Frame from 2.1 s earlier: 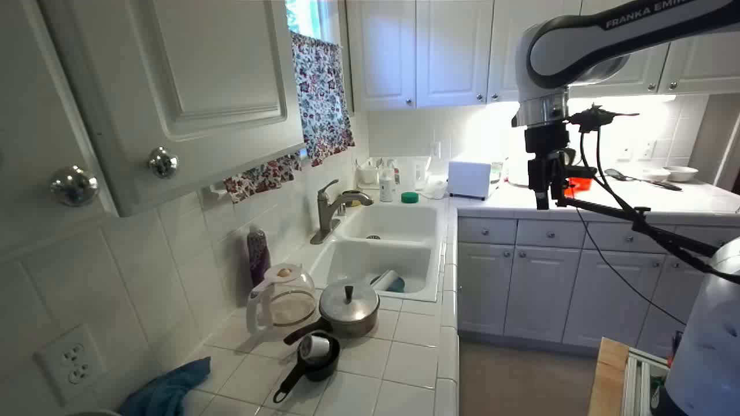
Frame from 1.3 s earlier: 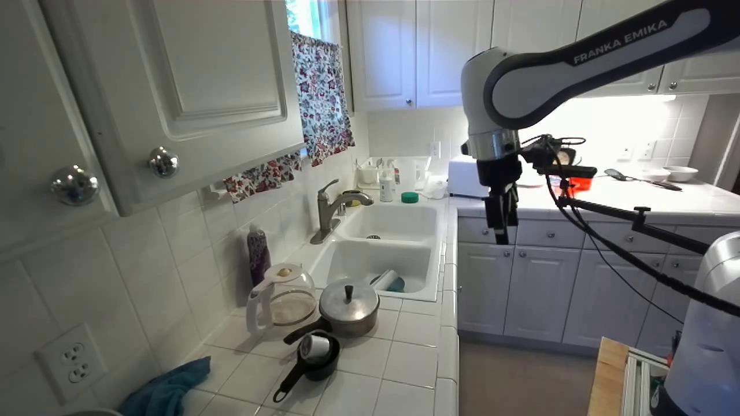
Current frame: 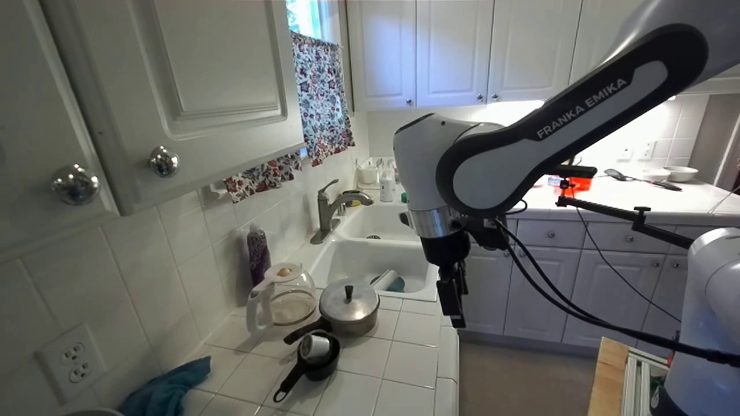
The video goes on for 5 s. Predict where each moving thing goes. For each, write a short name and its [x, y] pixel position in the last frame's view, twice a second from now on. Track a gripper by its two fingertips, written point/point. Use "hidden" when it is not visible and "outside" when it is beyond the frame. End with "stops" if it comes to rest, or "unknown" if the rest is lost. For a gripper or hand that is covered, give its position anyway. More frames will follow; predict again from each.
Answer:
gripper: [462, 293]/[459, 324] [433, 301]/[429, 333] [375, 348]/[377, 390] [340, 386]/outside [323, 385]/outside [323, 387]/outside outside outside outside outside outside

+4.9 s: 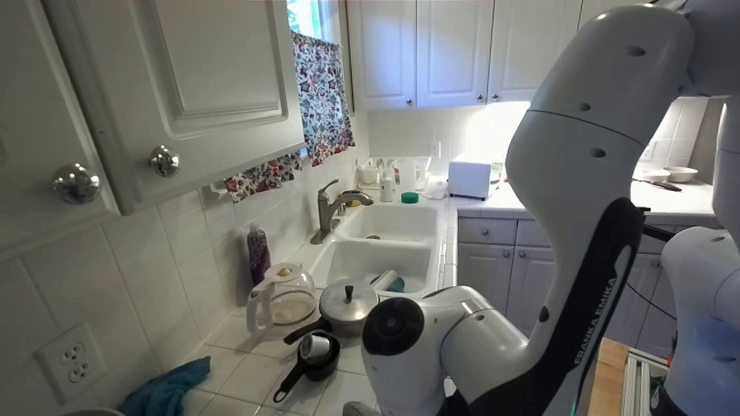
gray quilted pot holder: [363, 413] [370, 413] hidden [371, 411] [378, 405] [386, 398] [399, 382] [427, 343] [434, 327] [431, 323] [423, 314]
gripper: outside outside outside outside outside outside [434, 392]/[434, 392] [456, 347]/[456, 347] [448, 335]/[448, 335] [441, 337]/[441, 337] [424, 331]/[424, 331]

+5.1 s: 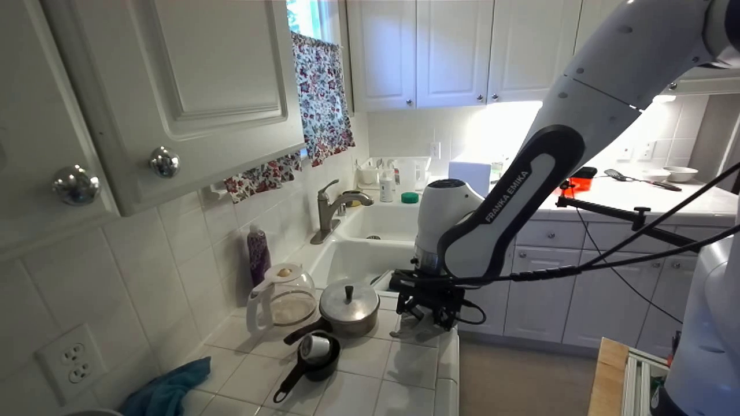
gray quilted pot holder: [422, 313] [415, 308] [416, 316] [423, 314] [430, 338] stops
gripper: [423, 330]/[423, 330] [411, 324]/[411, 324] [418, 335]/[418, 335] [426, 324]/[426, 324] [433, 319]/[414, 321] [435, 321]/[408, 324] [432, 333]/[426, 333] [420, 345]/[420, 345] [409, 346]/[409, 346] [395, 328]/[395, 328] [406, 350]/[406, 350]

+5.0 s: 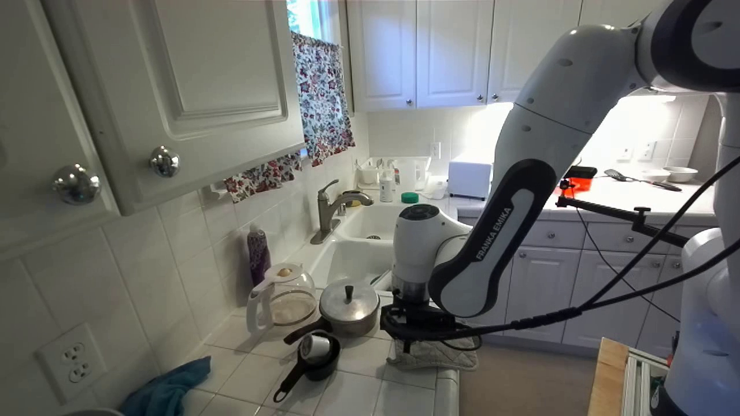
gray quilted pot holder: [432, 342] [432, 342] [428, 338] [417, 332] [406, 331] [399, 336] stops
gripper: [406, 350]/[406, 350] [414, 355]/[414, 355] [409, 349]/[409, 349] [389, 334]/[389, 334] [373, 330]/[373, 330] [365, 336]/[365, 336] [369, 344]/[365, 347] [410, 350]/[388, 363] [428, 338]/[394, 353] [418, 340]/[382, 352] [387, 357]/[347, 355]

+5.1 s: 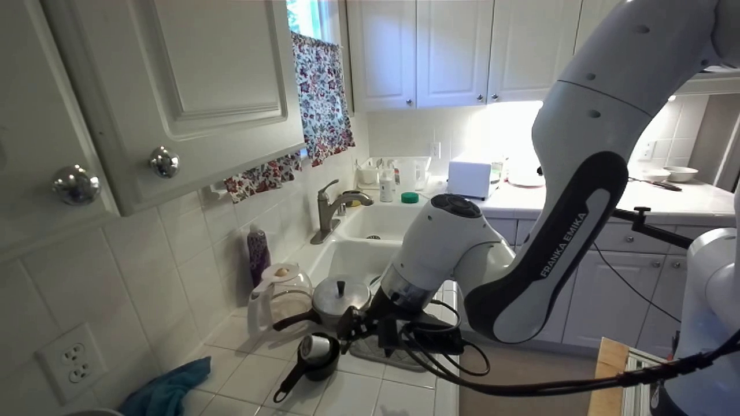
gripper: [384, 354]/[343, 350] [369, 340]/[329, 333] [357, 320]/[318, 307] [331, 312]/[290, 290] [331, 348]/[289, 322] [327, 369]/[285, 351] [299, 405]/[256, 392] outside/[220, 410] outside/[213, 412] outside/[196, 405] outside

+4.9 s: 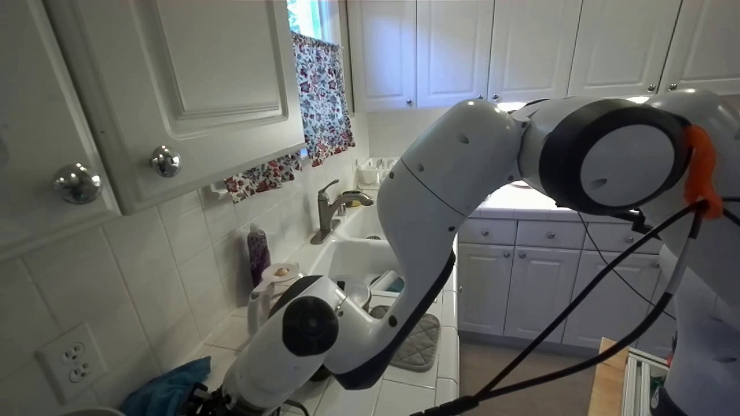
gripper: outside outside outside/[197, 405] [256, 391]/[211, 373] [282, 397]/[237, 379] [300, 390]/[257, 372] [346, 400]/[307, 380] [357, 399]/[320, 381] [350, 393]/[313, 379] [340, 385]/[302, 375] [316, 385]/[279, 375]

